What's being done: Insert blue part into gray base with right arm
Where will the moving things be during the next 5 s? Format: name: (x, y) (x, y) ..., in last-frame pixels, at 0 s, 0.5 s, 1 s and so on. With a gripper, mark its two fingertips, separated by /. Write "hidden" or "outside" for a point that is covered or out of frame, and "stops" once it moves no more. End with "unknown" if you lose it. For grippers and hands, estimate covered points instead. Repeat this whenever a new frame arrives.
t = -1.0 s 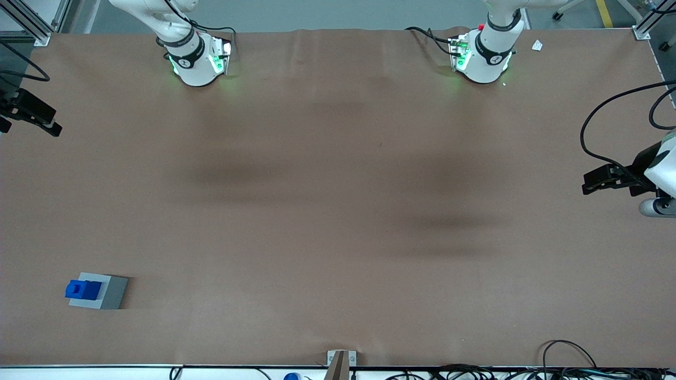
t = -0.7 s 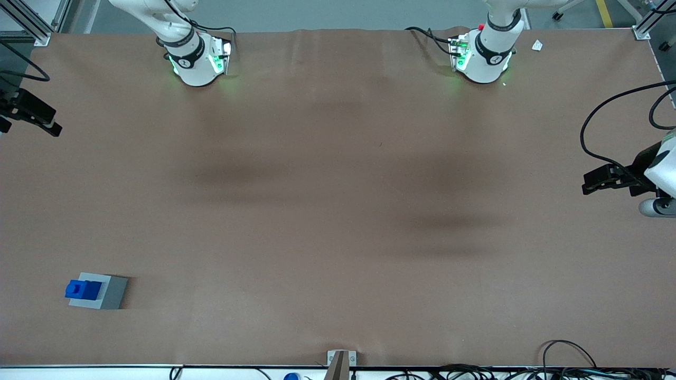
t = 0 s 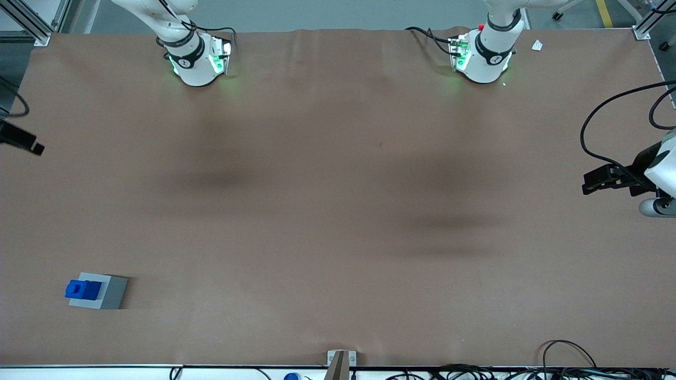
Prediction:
gripper: (2, 144)/(43, 152) (34, 201)/(68, 209) (55, 230)/(87, 238) (58, 252)/(88, 260) (61, 269)/(92, 274) (54, 281)/(86, 285) (63, 290)/(93, 294) (69, 292)/(89, 295) (73, 293)/(89, 295) (60, 296)/(77, 298) (62, 296)/(80, 298)

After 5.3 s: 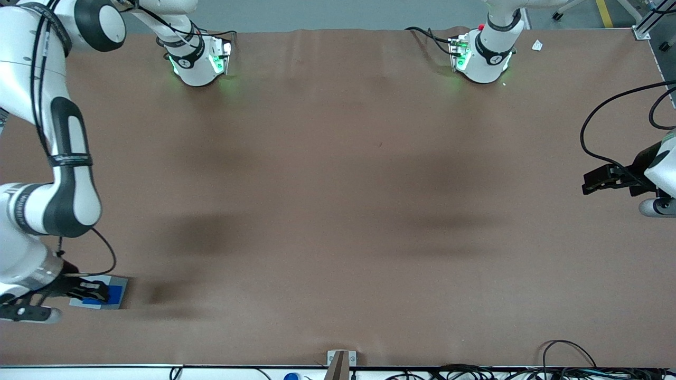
small blue block: (102, 294) (138, 289) (159, 288) (160, 291) (160, 295) stops
gripper: (89, 298)/(107, 300) (127, 293)/(143, 294) (149, 291)/(164, 293) (149, 293)/(164, 295) (148, 301)/(164, 303) (145, 300)/(166, 303) (132, 300)/(161, 304) (98, 285)/(129, 291) (42, 218)/(80, 225) (11, 148)/(55, 155) outside/(41, 129)

